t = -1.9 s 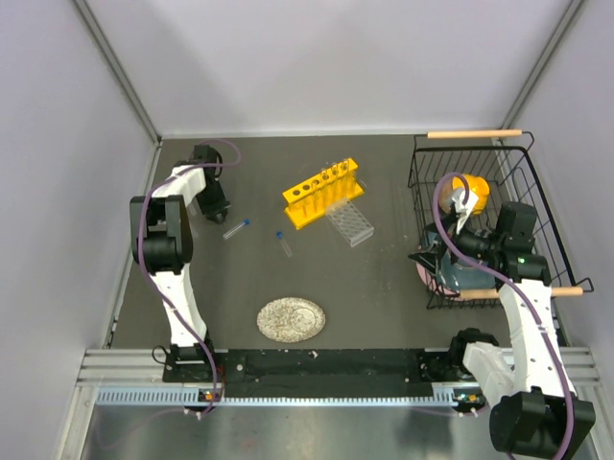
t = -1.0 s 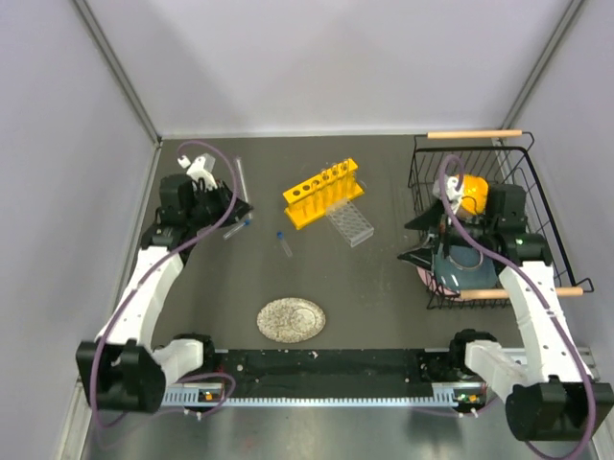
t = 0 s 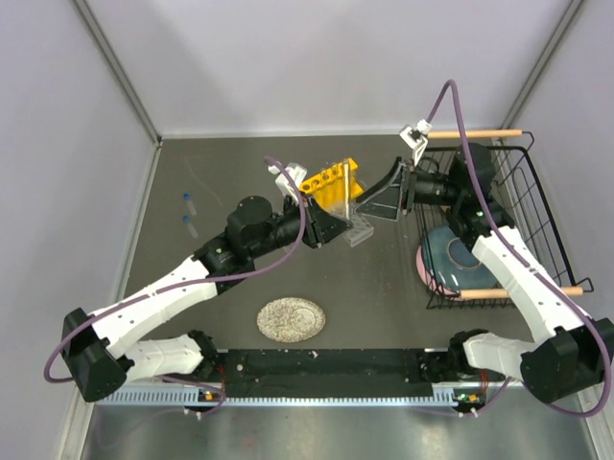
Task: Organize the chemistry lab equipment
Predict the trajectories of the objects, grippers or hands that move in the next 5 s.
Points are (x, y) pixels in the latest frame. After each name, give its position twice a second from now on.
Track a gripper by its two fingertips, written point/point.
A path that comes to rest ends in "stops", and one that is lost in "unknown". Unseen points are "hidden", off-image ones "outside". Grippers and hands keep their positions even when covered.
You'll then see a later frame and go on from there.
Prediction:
clear glass test tube: (346, 199) (348, 202) (350, 204) (355, 213) (353, 231) (352, 239) (351, 240) (350, 240) (340, 235) hidden hidden
robot's left gripper: (349, 222)/(351, 223) (355, 223)/(358, 224) (351, 223)/(362, 226) (308, 206)/(329, 212) (327, 208)/(341, 207) (347, 214)/(355, 214) (350, 218)/(356, 220) (348, 221)/(352, 222) (338, 218)/(342, 219) (297, 191)/(302, 192) (292, 173)/(297, 174)
robot's right gripper: (354, 208)/(356, 200) (348, 211)/(349, 208) (346, 213)/(346, 212) (350, 224)/(351, 222) (351, 244)/(351, 242) (350, 249)/(351, 247) (351, 250)/(351, 248) (351, 251)/(351, 249) (356, 262)/(359, 237) (383, 248)/(392, 219) (391, 257)/(402, 230)

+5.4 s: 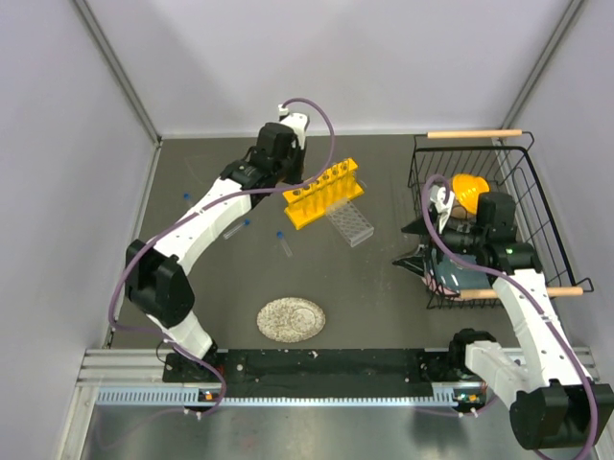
robot's left gripper: (297, 168)/(302, 169) (299, 171)/(303, 172) (299, 172)/(304, 173) (298, 172)/(303, 174) (296, 168)/(301, 169) (297, 173)/(302, 174) (299, 177)/(304, 178) (301, 185)/(305, 187) (294, 192)/(307, 196) (275, 185)/(301, 191) (231, 202)/(264, 204)

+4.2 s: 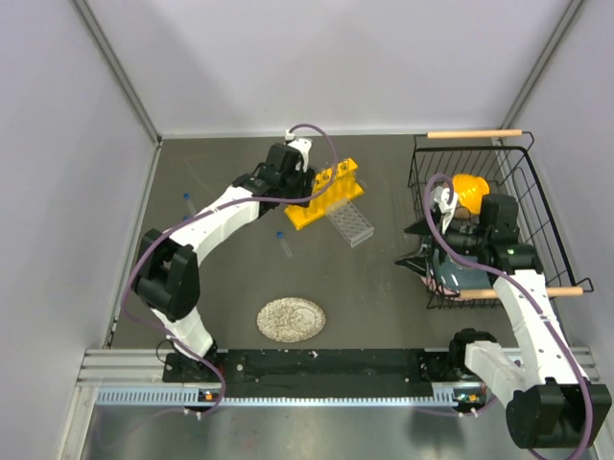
small blue-capped tube: hidden (236, 229) (236, 229) (236, 229) (236, 229) (236, 229) (239, 230) (267, 237) (321, 249) (349, 248) (355, 249)
robot's left gripper: (289, 191)/(308, 196) (259, 187)/(289, 193) (219, 207)/(250, 206) (233, 219)/(245, 219) (230, 226)/(238, 226) (231, 231)/(236, 231) (236, 233)/(238, 233) (267, 240)/(269, 240) (326, 250)/(327, 252) (354, 248)/(356, 249) (357, 250)/(359, 252)
robot's right gripper: (394, 258)/(405, 231) (397, 257)/(408, 230) (399, 249)/(411, 223) (384, 262)/(391, 234) (384, 263)/(391, 236) (384, 264)/(390, 236) (384, 267)/(389, 239) (379, 267)/(380, 236) (363, 249)/(367, 227) (355, 243)/(361, 234) (355, 237)/(357, 235)

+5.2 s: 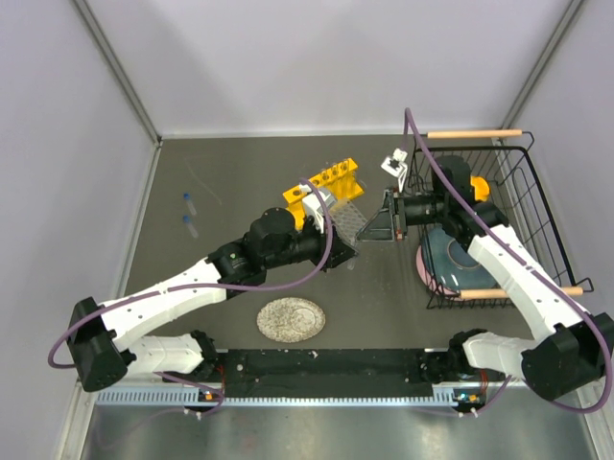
small blue-capped tube: (355, 249) (355, 249) (366, 235) (355, 220) (348, 213) hidden hidden hidden (340, 216) stops
robot's left gripper: (356, 251)/(358, 252) (344, 240)/(363, 253) (282, 227)/(311, 233) (257, 244)/(287, 243) (254, 244)/(284, 243) (251, 246)/(280, 246) (248, 247)/(278, 246) (248, 247)/(278, 246) (249, 248)/(278, 247) (252, 251)/(281, 247) (261, 264)/(288, 254)
robot's right gripper: (355, 237)/(356, 236) (356, 237)/(356, 236) (363, 225)/(364, 224) (354, 210)/(355, 208) (341, 215)/(341, 213) (335, 206)/(336, 204) (335, 208)/(336, 207) (335, 214)/(337, 211) (335, 218)/(340, 212) (337, 226)/(348, 206) (357, 234)/(370, 204)

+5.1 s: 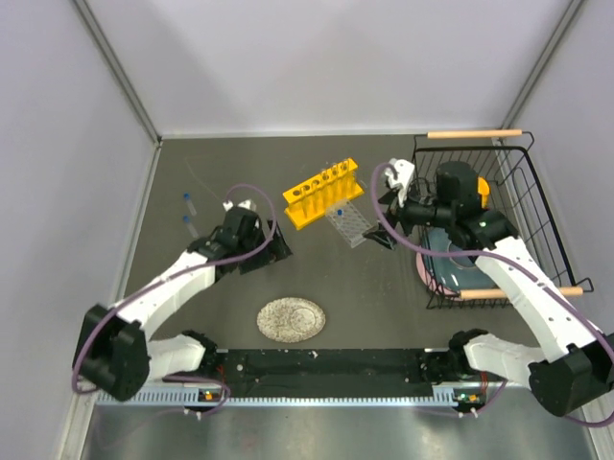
small blue-capped tube: hidden hidden (284, 243) (281, 245) (277, 255) (299, 258) (330, 259) (351, 259) (350, 255) (353, 246) (356, 219)
robot's left gripper: (263, 264)/(290, 253) (268, 253)/(290, 246) (273, 250)/(287, 246) (276, 248)/(281, 247) (275, 256)/(277, 255) (289, 259)/(291, 260) (339, 264)/(340, 265) (352, 258)/(354, 259) (352, 254)/(354, 256) (329, 241)/(353, 255) (251, 241)/(282, 242)
robot's right gripper: (364, 232)/(378, 202) (376, 242)/(392, 217) (376, 241)/(390, 215) (375, 242)/(389, 216) (375, 245)/(387, 218) (370, 255)/(377, 228) (352, 244)/(359, 226) (349, 246)/(354, 240) (349, 244)/(350, 243) (350, 240)/(350, 239) (355, 211)/(356, 209)

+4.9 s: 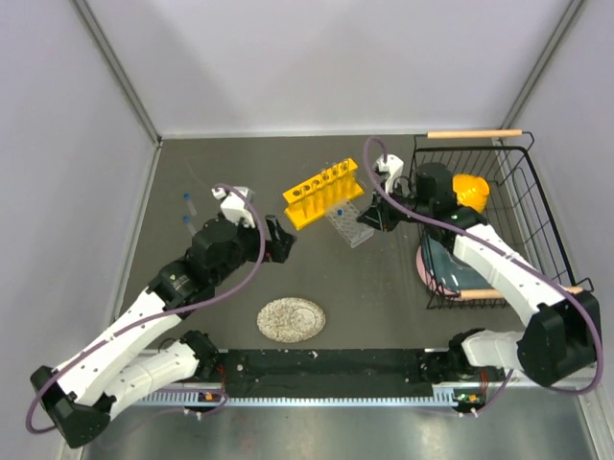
small blue-capped tube: (360, 226) (349, 213) (345, 214) stops
small blue-capped tube: (191, 226) (191, 226) (191, 226) (191, 226) (191, 226) (191, 226) hidden (191, 226) (191, 227) (195, 231) (201, 239)
robot's left gripper: (263, 232)/(294, 236) (243, 247)/(275, 248) (240, 247)/(272, 247) (238, 248)/(271, 248) (238, 248)/(270, 249) (226, 246)/(258, 242) (193, 244)/(219, 227) (186, 232)/(206, 220) (187, 235)/(198, 229) (190, 235)/(191, 234) (203, 242)/(204, 241)
robot's right gripper: (357, 218)/(358, 216) (345, 210)/(346, 209) (341, 210)/(342, 209) (341, 216)/(343, 215) (340, 223)/(348, 216) (346, 225)/(360, 205) (371, 241)/(385, 213) (376, 253)/(387, 225) (377, 251)/(389, 224) (379, 251)/(390, 224) (379, 264)/(385, 235)

